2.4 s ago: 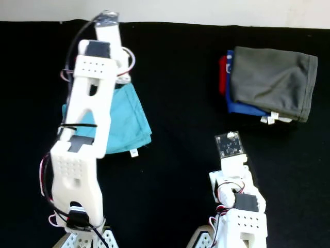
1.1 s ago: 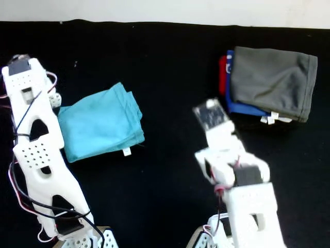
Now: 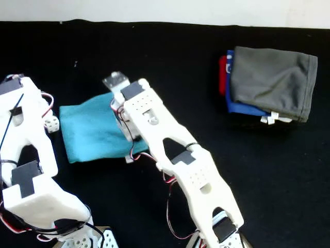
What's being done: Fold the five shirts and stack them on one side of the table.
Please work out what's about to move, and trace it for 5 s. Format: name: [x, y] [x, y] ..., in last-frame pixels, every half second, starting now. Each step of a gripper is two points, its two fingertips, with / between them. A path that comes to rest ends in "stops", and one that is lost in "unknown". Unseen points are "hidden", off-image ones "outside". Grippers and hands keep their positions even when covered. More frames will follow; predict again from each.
turquoise folded shirt: [102, 127] [104, 128] [102, 126] [129, 114] [177, 94] [225, 74] [231, 72] [236, 58] [265, 67] [276, 72] [278, 74]
left gripper: [37, 112]/[32, 115] [45, 123]/[40, 126] [39, 129]/[34, 132] [32, 130]/[28, 134] stops
right gripper: [129, 119]/[138, 115] [127, 111]/[140, 104] [125, 108]/[135, 102] [152, 98]/[157, 95] [194, 78]/[200, 76] [237, 58]/[242, 57] [245, 59]/[250, 59] [255, 44]/[260, 43] [291, 57]/[296, 56] [302, 65]/[307, 64] [305, 62]/[313, 62]

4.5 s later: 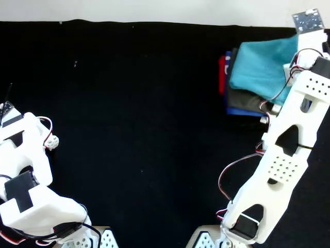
turquoise folded shirt: [276, 72] [278, 74] [280, 75] [283, 76] [283, 76] [283, 76] [283, 76] [283, 76] [282, 76] [279, 78] [276, 79]
right gripper: [302, 65]/[307, 64] [305, 62]/[313, 62] [307, 59]/[320, 60] [310, 56]/[326, 57] [257, 62]/[272, 60] [255, 71]/[267, 69] [259, 70]/[268, 68] [260, 65]/[267, 64] [261, 64]/[266, 63] [255, 71]/[260, 69] [248, 69]/[253, 68]

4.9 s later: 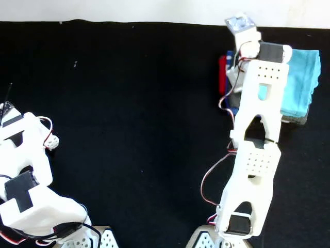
left gripper: [33, 131]/[28, 135] [33, 131]/[28, 135] [33, 131]/[28, 135] [33, 131]/[28, 135] [35, 128]/[31, 131] [46, 146]/[41, 149] [63, 164]/[58, 167] [79, 171]/[74, 174] stops
right gripper: [247, 72]/[252, 70] [251, 60]/[257, 59] [256, 49]/[262, 48] [256, 54]/[262, 53] [255, 60]/[261, 59] [244, 107]/[250, 106] [232, 148]/[238, 148] [222, 171]/[228, 171] [223, 175]/[228, 175] [227, 175]/[232, 175] [232, 175]/[237, 175]

